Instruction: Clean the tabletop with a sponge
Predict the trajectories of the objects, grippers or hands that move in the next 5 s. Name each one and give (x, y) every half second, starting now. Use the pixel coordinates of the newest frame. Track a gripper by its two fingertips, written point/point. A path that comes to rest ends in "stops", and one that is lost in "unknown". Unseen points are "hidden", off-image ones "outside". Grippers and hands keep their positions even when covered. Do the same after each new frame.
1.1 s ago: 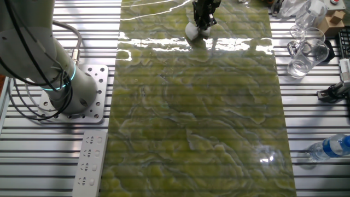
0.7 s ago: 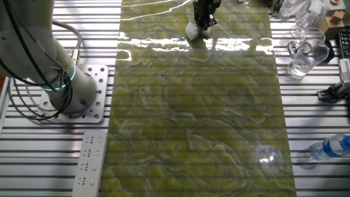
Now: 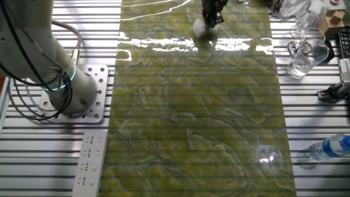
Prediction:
white sponge: (206, 27) (214, 25) (221, 25) (225, 25) (224, 26) (223, 27) (221, 28) (218, 28) (211, 30) (201, 32) (193, 35)
gripper: (205, 29)/(206, 30) (215, 26)/(216, 28) (224, 26)/(224, 28) (226, 26)/(227, 27) (226, 27)/(226, 29) (223, 28)/(224, 30) (221, 29)/(222, 30) (217, 30)/(218, 31) (210, 31)/(211, 32) (203, 32)/(203, 33) (194, 34)/(195, 35)

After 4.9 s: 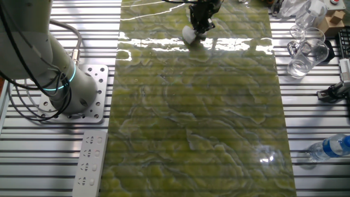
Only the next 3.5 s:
white sponge: (194, 34) (189, 36) (187, 37) (187, 38) (189, 41) stops
gripper: (196, 34)/(196, 35) (191, 35)/(191, 37) (188, 37)/(189, 38) (188, 38)/(189, 39) (190, 40)/(191, 41) (188, 36)/(193, 44) (187, 29)/(194, 44) (188, 29)/(193, 40)

